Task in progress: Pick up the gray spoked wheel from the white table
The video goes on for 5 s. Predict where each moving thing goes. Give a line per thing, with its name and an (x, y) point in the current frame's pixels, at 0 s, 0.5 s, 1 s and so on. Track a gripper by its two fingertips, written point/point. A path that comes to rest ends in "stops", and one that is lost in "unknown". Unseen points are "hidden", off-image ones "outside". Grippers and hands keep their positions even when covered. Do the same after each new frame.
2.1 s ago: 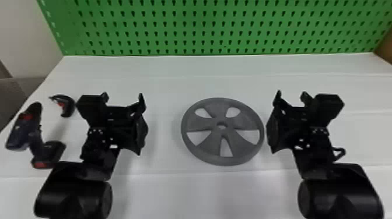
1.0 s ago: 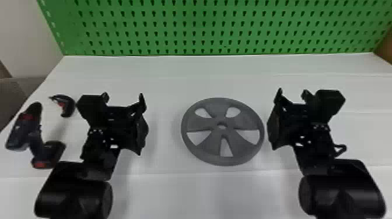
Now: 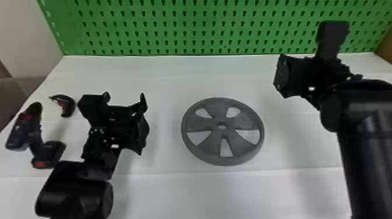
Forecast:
robot's left gripper: (113, 94)/(146, 96) (114, 94)/(147, 96) (114, 94)/(147, 96) (116, 93)/(148, 96) (119, 92)/(151, 96) (119, 92)/(151, 96) stops
robot's right gripper: (282, 59)/(304, 60) (277, 64)/(299, 64) (281, 83)/(303, 82) (279, 102)/(300, 100) (281, 114)/(301, 112) (281, 119)/(301, 118) (272, 124)/(291, 122) (258, 130)/(277, 127) (254, 132)/(272, 128) (254, 133)/(272, 129) (258, 128)/(277, 124)

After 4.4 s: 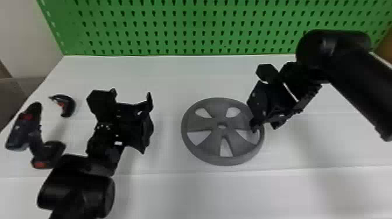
robot's right gripper: (253, 132)/(271, 129) (257, 130)/(275, 126) (252, 124)/(272, 121) (246, 125)/(266, 125) (249, 131)/(270, 132) (254, 126)/(275, 128) (256, 128)/(279, 131) (255, 129)/(278, 132) (250, 134)/(273, 138) stops

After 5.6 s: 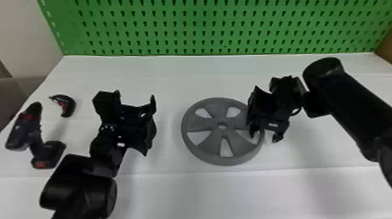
gray spoked wheel: (222, 131) (223, 131) (224, 131) (225, 124) (226, 112) (227, 106) (228, 92) (226, 70) stops
robot's left gripper: (124, 93)/(156, 98) (124, 93)/(156, 98) (124, 93)/(156, 98) (124, 93)/(156, 98) (124, 93)/(155, 98) (124, 93)/(156, 98) (123, 94)/(155, 99) (118, 94)/(150, 98) (112, 92)/(145, 95) (109, 91)/(142, 94) (108, 91)/(141, 93)
robot's right gripper: (254, 138)/(272, 142) (262, 140)/(266, 141) (262, 140)/(265, 141) (261, 133)/(264, 133) (264, 119)/(267, 119) (265, 116)/(268, 117) (266, 101)/(269, 101) (262, 84)/(265, 85) (258, 79)/(260, 80) (266, 75)/(269, 76) (265, 71)/(268, 71)

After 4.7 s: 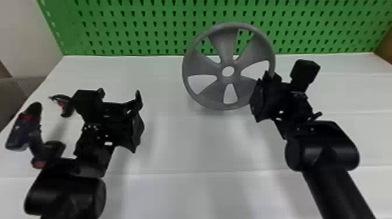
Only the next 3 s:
gray spoked wheel: (228, 66) (222, 71) (221, 74) (220, 75) (220, 77) stops
robot's right gripper: (267, 73)/(270, 73) (263, 73)/(266, 73) (263, 77)/(266, 78) (262, 79)/(265, 79) (260, 81)/(263, 81) stops

